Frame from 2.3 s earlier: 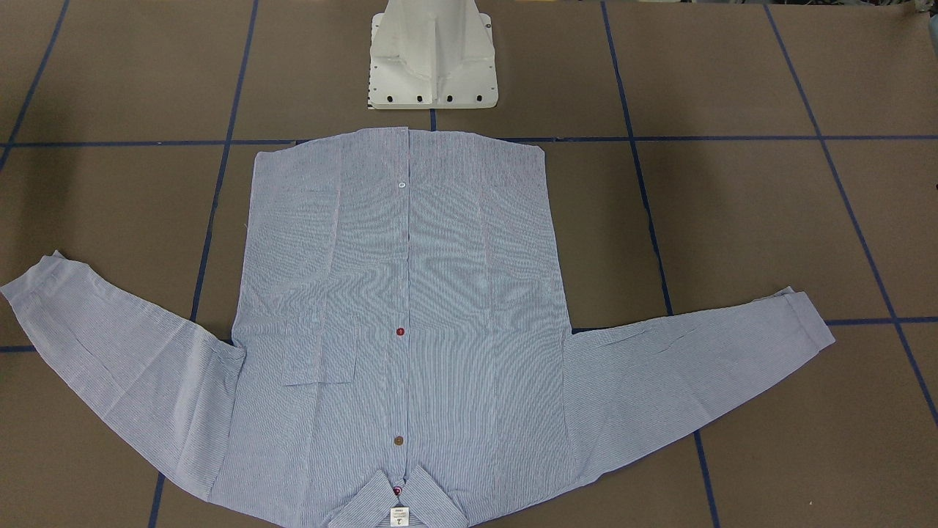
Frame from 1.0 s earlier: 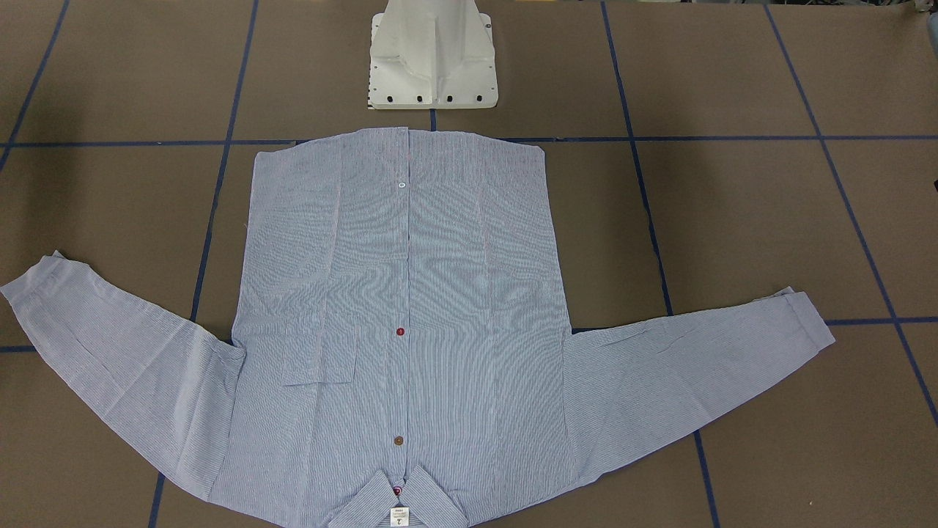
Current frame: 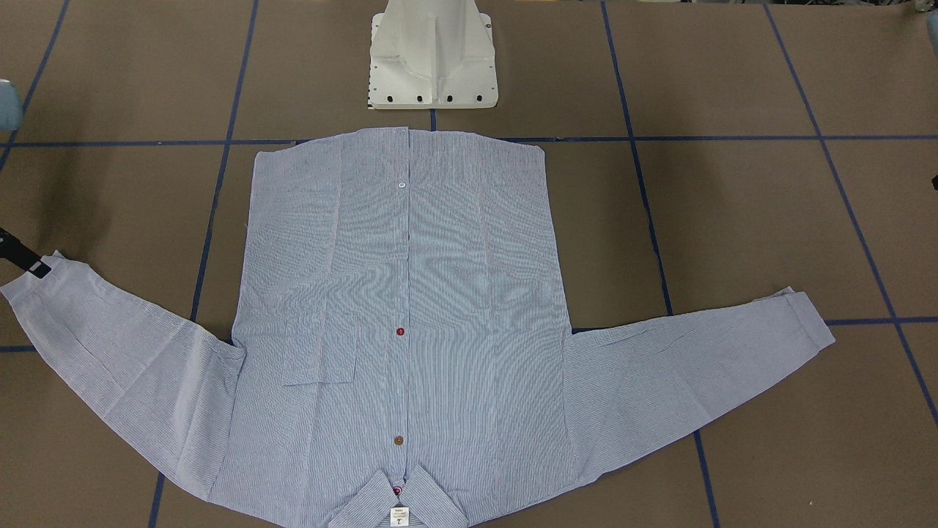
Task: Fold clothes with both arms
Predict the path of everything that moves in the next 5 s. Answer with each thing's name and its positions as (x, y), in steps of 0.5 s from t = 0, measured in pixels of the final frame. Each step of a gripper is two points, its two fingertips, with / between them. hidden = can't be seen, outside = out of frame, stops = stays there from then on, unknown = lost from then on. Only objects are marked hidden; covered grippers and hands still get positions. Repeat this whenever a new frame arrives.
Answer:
light blue striped shirt: (406, 346) (406, 346) (406, 346) (406, 346) (406, 346) (406, 346) (417, 346) (428, 346) (435, 346) (440, 346) (443, 345)
robot's left gripper: outside/(937, 188) outside/(935, 187) outside/(935, 186) outside/(934, 184) outside/(934, 182) outside/(932, 181) outside/(927, 180) outside/(927, 181) outside/(922, 177) stops
robot's right gripper: (42, 272)/(11, 253) (49, 274)/(22, 255) (54, 271)/(29, 252) (61, 265)/(40, 250) (54, 257)/(53, 256) (65, 255)/(64, 255) (139, 304)/(139, 304) (253, 345)/(253, 345) (362, 351)/(362, 351) (429, 343)/(428, 343) (472, 337)/(472, 337)

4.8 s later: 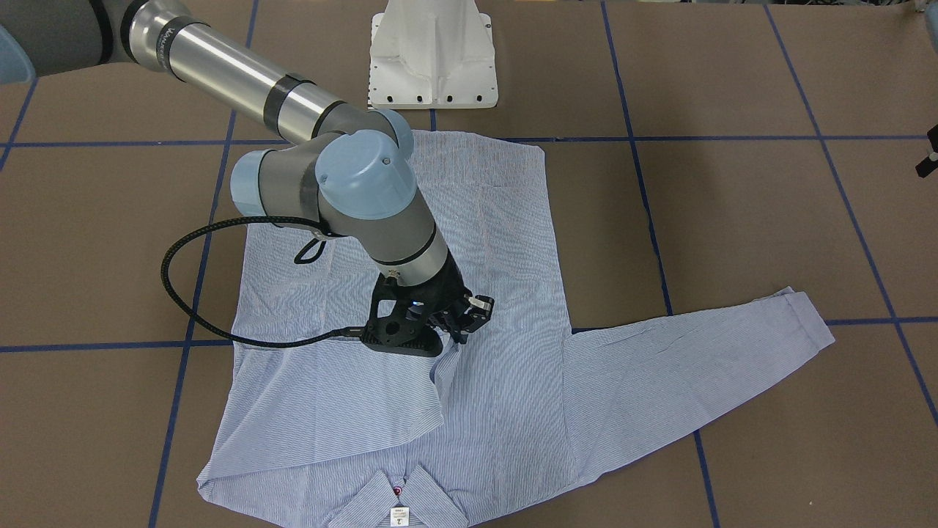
robot's left gripper: outside/(921, 174) outside/(920, 173) outside/(919, 175) outside/(900, 194) (887, 247)/(842, 238) (832, 278)/(796, 275) (815, 290)/(783, 288) (795, 294)/(772, 292) (787, 298)/(773, 298) (772, 307)/(770, 306) (717, 324)/(715, 323)
robot's right gripper: (460, 340)/(459, 340) (482, 336)/(481, 336) (504, 338)/(480, 337) (528, 339)/(467, 332) (414, 369)/(359, 352) (291, 383)/(240, 364) (240, 385)/(190, 366) (216, 377)/(168, 358) (202, 369)/(154, 350) (187, 372)/(138, 354) (105, 371)/(48, 360)

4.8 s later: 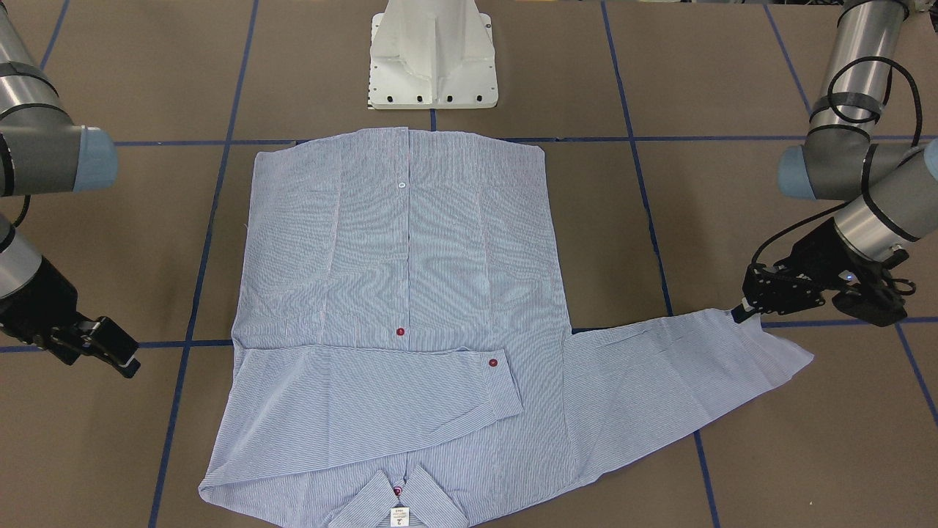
light blue striped shirt: (438, 345) (427, 342) (415, 340) (403, 337) stops
robot's left gripper: (739, 318)/(738, 318) (628, 321)/(626, 320) (483, 302)/(480, 301) (403, 303)/(401, 302) (365, 300)/(362, 298) (359, 299)/(337, 291) (363, 289)/(301, 267) (457, 246)/(395, 219) (565, 209)/(509, 179) (618, 196)/(565, 171) (630, 191)/(577, 168)
robot's right gripper: (140, 372)/(86, 360) (43, 360)/outside outside outside outside outside outside outside (92, 238)/(66, 214) (196, 194)/(172, 171) (249, 169)/(226, 147)

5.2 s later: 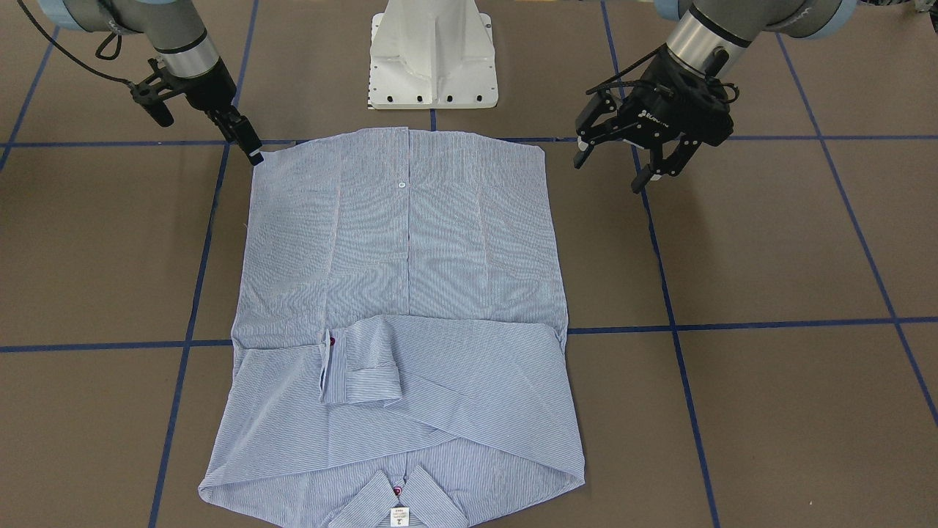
robot's left gripper: (631, 190)/(578, 167) (634, 190)/(581, 167) (634, 189)/(581, 166) (634, 189)/(581, 166) (634, 188)/(581, 166) (635, 185)/(582, 162) (633, 179)/(581, 159) (593, 147)/(548, 138) (557, 127)/(518, 127) (558, 141)/(524, 145) (558, 150)/(529, 154)
robot's right gripper: (258, 164)/(234, 142) (264, 165)/(241, 144) (274, 170)/(253, 151) (273, 168)/(256, 151) (270, 167)/(254, 151) (265, 162)/(259, 156) (264, 154)/(264, 153) (266, 142)/(266, 142) stops

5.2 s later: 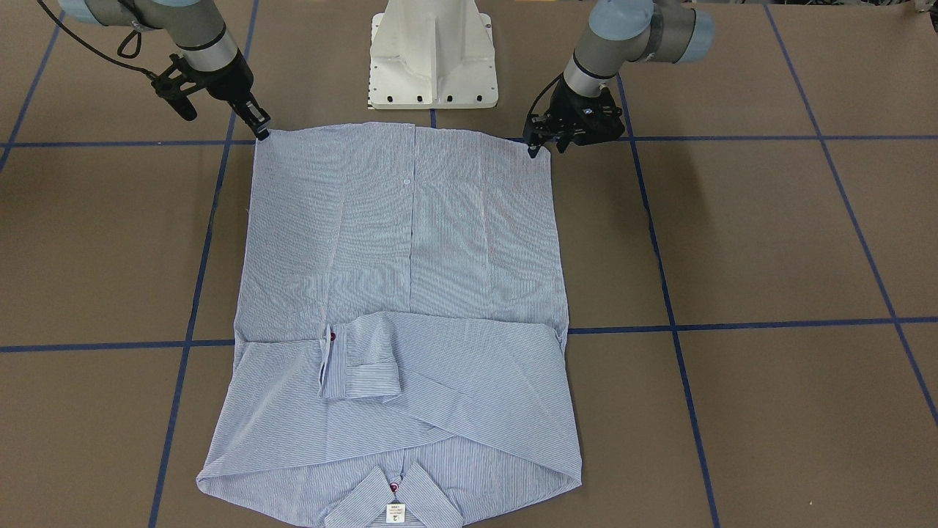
light blue striped shirt: (399, 331) (399, 331) (399, 331) (399, 331) (401, 318) (403, 300) (403, 289) (403, 302) (401, 343) (400, 367) (401, 369)
robot's left gripper: (558, 151)/(531, 156) (555, 154)/(533, 157) (551, 156)/(536, 158) (544, 155)/(543, 155) (545, 130)/(545, 130) (544, 97)/(544, 97) (538, 95)/(538, 95) (549, 170)/(548, 170) (586, 245)/(585, 245) (590, 317)/(590, 317) (585, 380)/(584, 380)
robot's right gripper: (264, 138)/(264, 137) (264, 138)/(263, 137) (263, 137)/(263, 137) (263, 138)/(262, 137) (261, 127)/(261, 126) (268, 102)/(268, 101) (254, 104)/(254, 104) (251, 180)/(251, 180) (201, 262)/(201, 262) (191, 350)/(191, 349) (200, 410)/(199, 409)

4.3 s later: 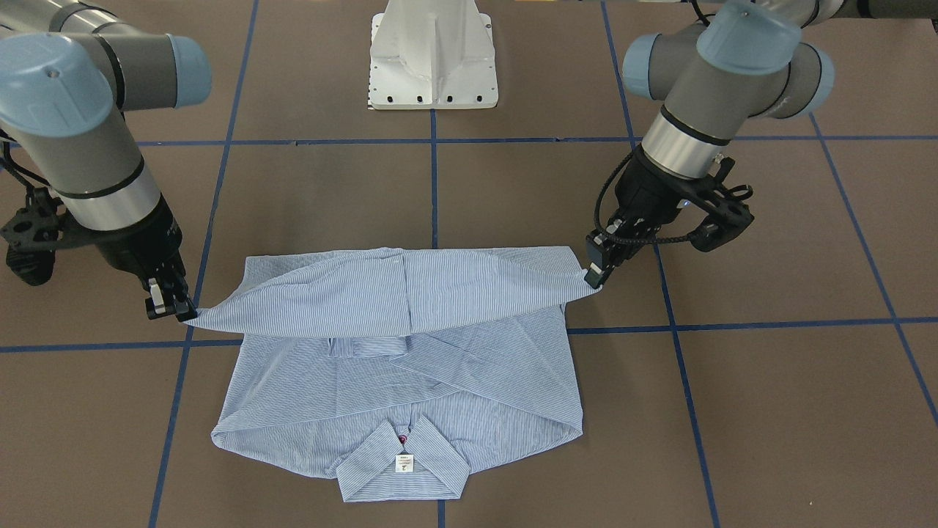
light blue striped shirt: (400, 365) (401, 368) (401, 371) (402, 373) (402, 373) (402, 373) (402, 373) (402, 373) (397, 357) (378, 301) (359, 245)
robot's left gripper: (593, 281)/(593, 281) (586, 355)/(586, 355) (584, 398)/(584, 398) (587, 415)/(587, 415) (610, 415)/(581, 427) (621, 384)/(577, 395) (625, 379)/(581, 389) (625, 379)/(580, 388) (623, 378)/(578, 387) (620, 376)/(574, 384) (595, 354)/(547, 356)
robot's right gripper: (189, 311)/(189, 310) (197, 388)/(197, 387) (204, 427)/(203, 426) (214, 437)/(213, 433) (224, 455)/(212, 418) (233, 368)/(215, 327) (259, 312)/(241, 275) (262, 301)/(245, 267) (255, 287)/(252, 281) (260, 230)/(260, 229) (292, 112)/(292, 111)

